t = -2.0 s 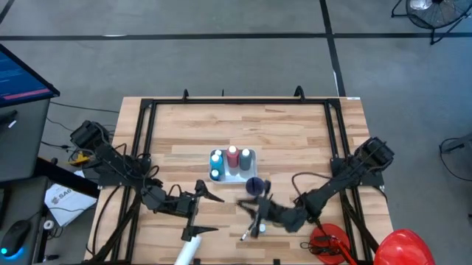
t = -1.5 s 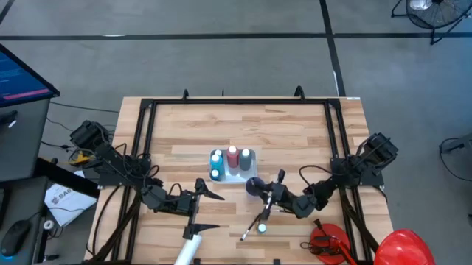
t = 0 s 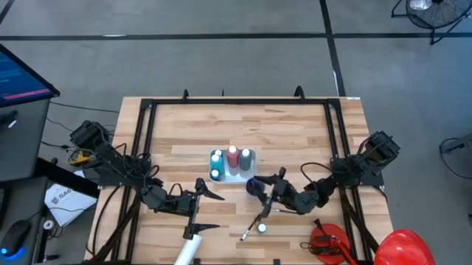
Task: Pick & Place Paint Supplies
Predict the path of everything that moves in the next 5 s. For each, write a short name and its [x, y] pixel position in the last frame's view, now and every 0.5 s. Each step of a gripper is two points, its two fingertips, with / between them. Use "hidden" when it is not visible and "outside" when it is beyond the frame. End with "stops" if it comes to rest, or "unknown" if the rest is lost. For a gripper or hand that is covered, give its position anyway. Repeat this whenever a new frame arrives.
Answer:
small green paint bottle: [262, 229] [262, 229] [262, 229] [262, 229] [262, 229] [262, 229] [260, 228] [258, 225] [257, 222] stops
robot's left gripper: [225, 201]/[220, 226] [225, 201]/[220, 227] [225, 204]/[220, 229] [223, 208]/[218, 232] [222, 213]/[215, 236] [222, 212]/[216, 235] stops
robot's right gripper: [249, 186]/[254, 177] [247, 211]/[249, 200] [247, 230]/[247, 220] [254, 246]/[255, 238] [267, 249]/[268, 241] [268, 241]/[271, 235] [260, 236]/[264, 231] [257, 231]/[262, 224] [254, 226]/[260, 218] [253, 224]/[258, 218] [252, 226]/[255, 221]

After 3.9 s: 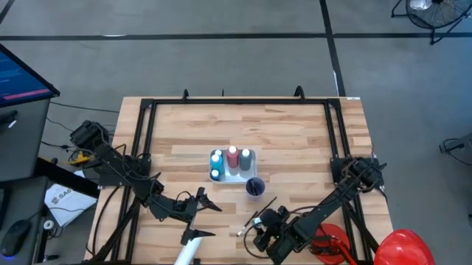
small green paint bottle: [257, 222] [256, 222] [254, 222] [252, 222] [250, 220] [247, 218] [245, 216] [245, 216] [237, 208] [224, 175] [227, 175]
robot's left gripper: [222, 212]/[216, 235] [222, 209]/[216, 232] [222, 209]/[216, 232] [232, 205]/[232, 225] [241, 209]/[245, 228] [243, 208]/[248, 222] [246, 210]/[248, 216] [246, 213]/[247, 217] [240, 202]/[242, 206] [225, 169]/[228, 173] [229, 170]/[232, 173]
robot's right gripper: [255, 227]/[262, 219] [253, 225]/[258, 218] [252, 225]/[256, 221] [249, 226]/[253, 222] [244, 224]/[247, 220] [242, 222]/[246, 217] [241, 220]/[245, 215] [240, 224]/[246, 215] [241, 230]/[247, 219] stops

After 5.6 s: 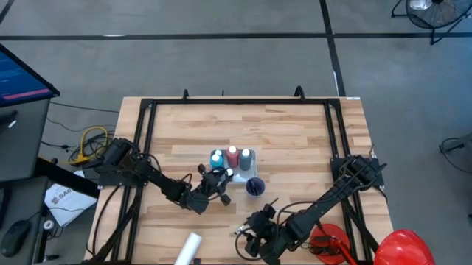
robot's left gripper: [230, 171]/[233, 175] [232, 174]/[234, 178] [232, 175]/[235, 178] [232, 176]/[234, 180] [233, 177]/[235, 181] [233, 178]/[237, 185] [232, 177]/[237, 185] [231, 180]/[237, 191] [228, 195]/[231, 210] [231, 216]/[229, 231] [236, 228]/[234, 239]
robot's right gripper: [241, 230]/[247, 218] [240, 230]/[247, 218] [240, 230]/[247, 218] [240, 230]/[247, 218] [240, 230]/[247, 218] [241, 230]/[247, 218] [241, 230]/[247, 218] [241, 230]/[247, 218] [243, 235]/[249, 222] [274, 254]/[278, 240] [270, 241]/[274, 228]

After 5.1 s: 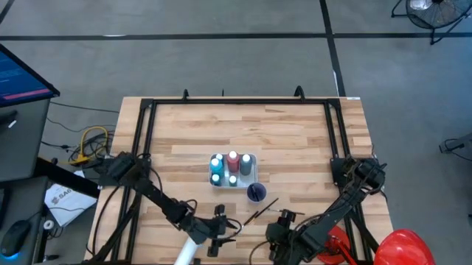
robot's left gripper: [237, 230]/[236, 241] [236, 226]/[236, 236] [237, 226]/[237, 235] [236, 223]/[236, 230] [234, 225]/[234, 232] [232, 226]/[232, 233] [223, 223]/[224, 231] [225, 222]/[225, 230] [227, 218]/[228, 225] [228, 214]/[229, 221] [229, 216]/[229, 217]
robot's right gripper: [267, 238]/[272, 225] [265, 234]/[269, 221] [264, 233]/[268, 220] [264, 234]/[268, 221] [263, 232]/[266, 220] [263, 233]/[267, 220] [260, 234]/[263, 221] [253, 235]/[256, 221] stops

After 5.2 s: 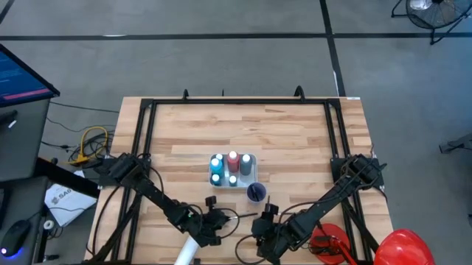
thick paintbrush with silver ferrule: [240, 217] [237, 222] [228, 212] [217, 218] [206, 224] [199, 223] [193, 216] [210, 217] [213, 229] [214, 241] [218, 237]
robot's left gripper: [229, 217]/[229, 217] [227, 222]/[227, 222] [217, 216]/[217, 216] [206, 225]/[206, 225] [199, 231]/[199, 231] [197, 215]/[197, 215] [190, 219]/[190, 219] [213, 219]/[213, 219] [204, 227]/[204, 227] [210, 236]/[210, 236] [213, 232]/[213, 232]
robot's right gripper: [253, 234]/[256, 221] [254, 236]/[256, 222] [263, 223]/[271, 210] [238, 240]/[242, 224] [227, 247]/[228, 228] [218, 223]/[223, 204] [219, 250]/[221, 228] [218, 251]/[219, 230] [222, 259]/[222, 238] [221, 257]/[222, 236] [218, 255]/[218, 239]

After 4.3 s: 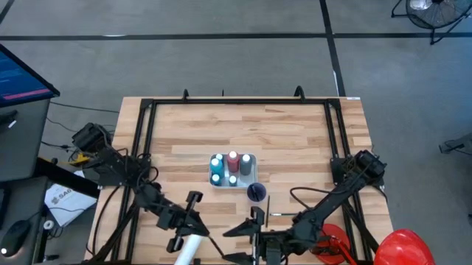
thick paintbrush with silver ferrule: [213, 243] [216, 239] [219, 237] [223, 228] [236, 201] [257, 187] [257, 190] stops
robot's left gripper: [209, 235]/[209, 235] [212, 234]/[212, 234] [213, 232]/[213, 232] [215, 228]/[215, 230] [217, 183]/[221, 197] [217, 183]/[221, 198] [217, 182]/[222, 196] [217, 182]/[221, 197] [217, 182]/[221, 197] [218, 181]/[222, 195] [216, 173]/[221, 187]
robot's right gripper: [221, 256]/[222, 235] [221, 258]/[220, 239] [218, 251]/[218, 242] [220, 241]/[220, 240] [232, 198]/[232, 198] [253, 183]/[254, 182] [255, 190]/[255, 190] [254, 184]/[255, 183] [254, 187]/[256, 183] [250, 191]/[257, 181] [240, 197]/[244, 185]

